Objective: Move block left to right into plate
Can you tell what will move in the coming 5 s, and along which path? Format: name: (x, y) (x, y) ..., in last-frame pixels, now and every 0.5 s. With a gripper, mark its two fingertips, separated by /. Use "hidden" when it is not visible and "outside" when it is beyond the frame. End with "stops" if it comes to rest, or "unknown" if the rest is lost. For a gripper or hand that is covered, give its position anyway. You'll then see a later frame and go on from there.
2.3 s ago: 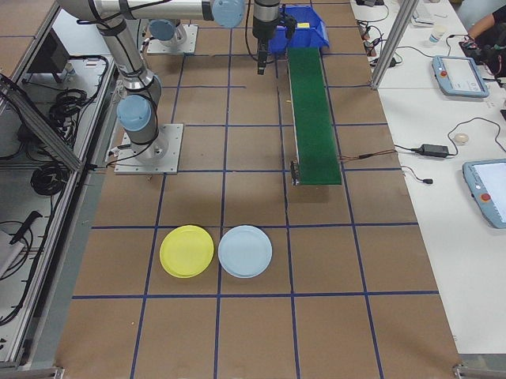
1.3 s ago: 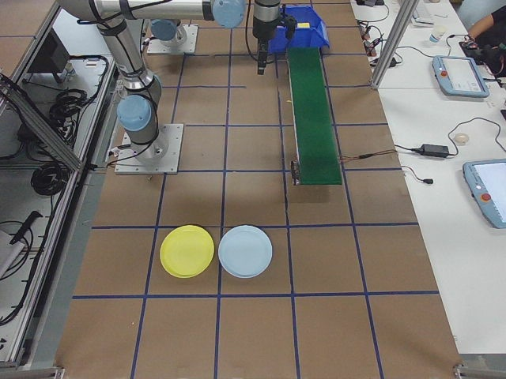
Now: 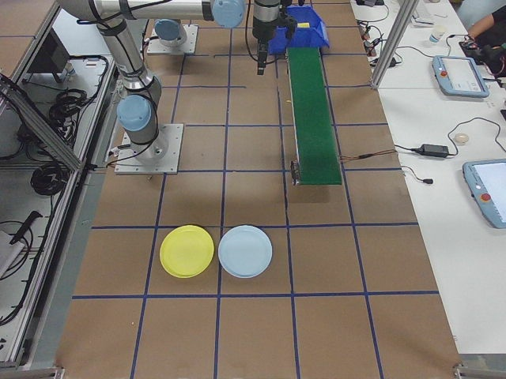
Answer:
purple block: hidden hidden hidden (299, 12) (307, 26) (306, 44) hidden hidden hidden hidden hidden
left gripper: (260, 74)/(262, 68) (260, 74)/(262, 68) (260, 74)/(262, 68) (260, 75)/(261, 68) (263, 76)/(265, 70) (274, 79)/(275, 72) (283, 83)/(285, 77) (293, 88)/(296, 81) (303, 92)/(306, 85) stops
right gripper: (301, 6)/(300, 1) (298, 6)/(298, 1) (294, 6)/(295, 1) (297, 13)/(299, 7) (304, 29)/(305, 22) (303, 47)/(304, 40) (304, 41)/(305, 34) (306, 33)/(306, 27) (308, 26)/(307, 19) stops

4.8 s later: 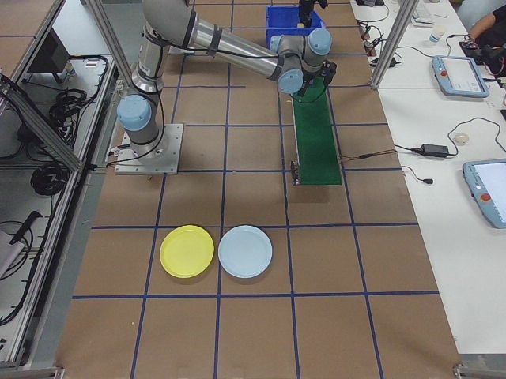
purple block: hidden hidden (314, 86) (315, 91) (316, 97) (315, 111) (305, 152) (281, 197) (248, 240) (239, 250) (239, 250)
yellow block: (303, 28) (304, 18) (305, 9) hidden hidden hidden (304, 55) (304, 58) (304, 62) (305, 66) (306, 71)
left gripper: (300, 96)/(304, 89) (304, 96)/(308, 88) (308, 95)/(311, 86) (311, 99)/(313, 90) (315, 104)/(315, 95) (315, 117)/(314, 107) (307, 157)/(302, 147) (285, 201)/(278, 191) (254, 245)/(245, 235) (245, 256)/(235, 245) (264, 233)/(256, 222)
right gripper: (306, 29)/(304, 23) (306, 20)/(305, 14) (307, 11)/(305, 5) (306, 20)/(305, 13) (305, 35)/(305, 28) (303, 44)/(303, 37) (298, 30)/(298, 24) outside outside outside outside

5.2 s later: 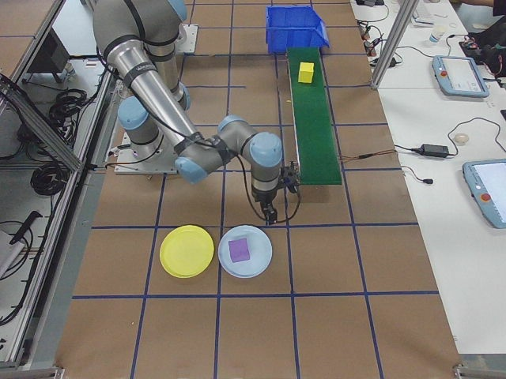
yellow block: (306, 73) (307, 77) (308, 82) (308, 88) (308, 93) (309, 99) (311, 104) (312, 112) (302, 135) (273, 180) (243, 221)
left gripper: (272, 223)/(265, 212) (293, 155)/(290, 146) (295, 134)/(294, 125) (294, 119)/(294, 110) (297, 113)/(298, 104) (304, 112)/(305, 103) (310, 111)/(311, 102) (314, 117)/(313, 107) (305, 139)/(301, 129) (278, 184)/(271, 174) (249, 225)/(241, 215)

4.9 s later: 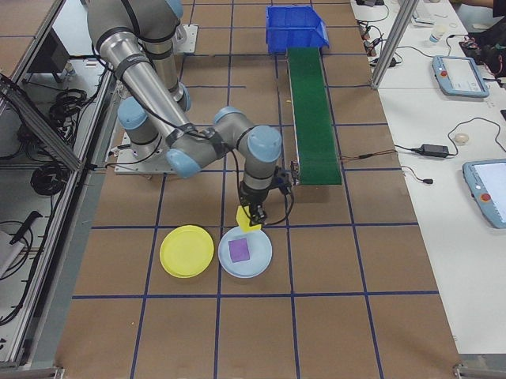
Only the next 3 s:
yellow block: (248, 219) (214, 236) (190, 247) stops
left gripper: (255, 223)/(246, 212) (216, 241)/(213, 229) (198, 247)/(199, 235) (228, 226)/(226, 214) (245, 185)/(243, 175) (254, 132)/(254, 123) (264, 78)/(265, 72)

